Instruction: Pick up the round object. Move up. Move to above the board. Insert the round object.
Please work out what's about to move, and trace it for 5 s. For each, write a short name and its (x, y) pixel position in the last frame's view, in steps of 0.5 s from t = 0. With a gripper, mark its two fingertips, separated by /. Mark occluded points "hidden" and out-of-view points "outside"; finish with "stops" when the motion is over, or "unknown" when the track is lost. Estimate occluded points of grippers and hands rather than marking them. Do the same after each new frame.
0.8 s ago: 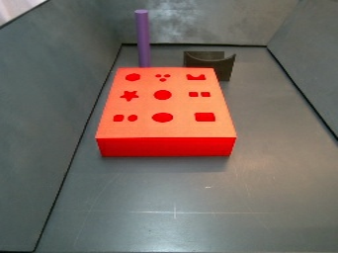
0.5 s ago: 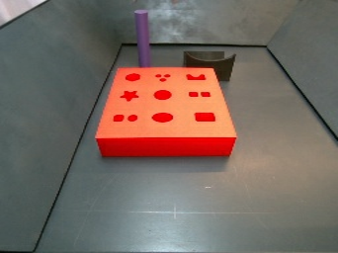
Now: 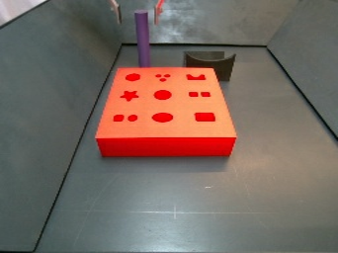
purple cylinder: (143, 42) (139, 42) (139, 41) (139, 33) (134, 18) (127, 10) (128, 8) (137, 9) (153, 10) (161, 18) (167, 34)
gripper: (155, 23)/(123, 23) (147, 25)/(132, 25) (146, 23)/(132, 23) (147, 18)/(133, 18) outside outside outside outside outside outside (183, 4)/(159, 2)

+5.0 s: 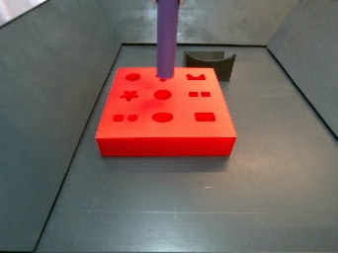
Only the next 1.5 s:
purple cylinder: (167, 34) (167, 44) (166, 54) (165, 60)
gripper: (183, 4)/(159, 2) (178, 34)/(156, 32) (172, 35)/(150, 34) (180, 56)/(160, 55)

